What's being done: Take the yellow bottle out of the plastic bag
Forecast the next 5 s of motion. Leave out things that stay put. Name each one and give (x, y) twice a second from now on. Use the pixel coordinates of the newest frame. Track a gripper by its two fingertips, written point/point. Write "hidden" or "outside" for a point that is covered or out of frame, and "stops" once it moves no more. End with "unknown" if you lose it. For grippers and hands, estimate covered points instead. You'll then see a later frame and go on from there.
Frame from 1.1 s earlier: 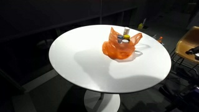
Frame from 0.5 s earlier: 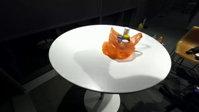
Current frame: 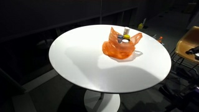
yellow-capped bottle: (125, 43) (125, 43) (125, 43) (125, 43) (125, 43) (125, 43) (125, 43) (125, 43) (126, 42) (124, 35) (130, 25)
gripper: outside outside (149, 4)/(140, 5) (148, 7)/(139, 9) (142, 16)/(134, 18) (136, 26)/(129, 29) (133, 32)/(126, 35) (129, 34)/(123, 37) (127, 36)/(123, 38) (126, 30)/(122, 31) (129, 14)/(125, 15)

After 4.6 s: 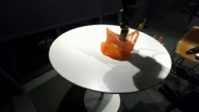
yellow-capped bottle: (124, 33) (131, 23) (138, 12) (140, 17) (142, 26) (143, 34) (143, 36) (142, 37) stops
gripper: (126, 28)/(122, 29) (131, 11)/(127, 11) (142, 3)/(138, 2) (147, 11)/(143, 10) (147, 21)/(143, 21) (146, 29)/(142, 28) (146, 31)/(141, 31) (149, 26)/(139, 26) (155, 17)/(146, 19) (162, 5)/(152, 9) (165, 3)/(154, 7)

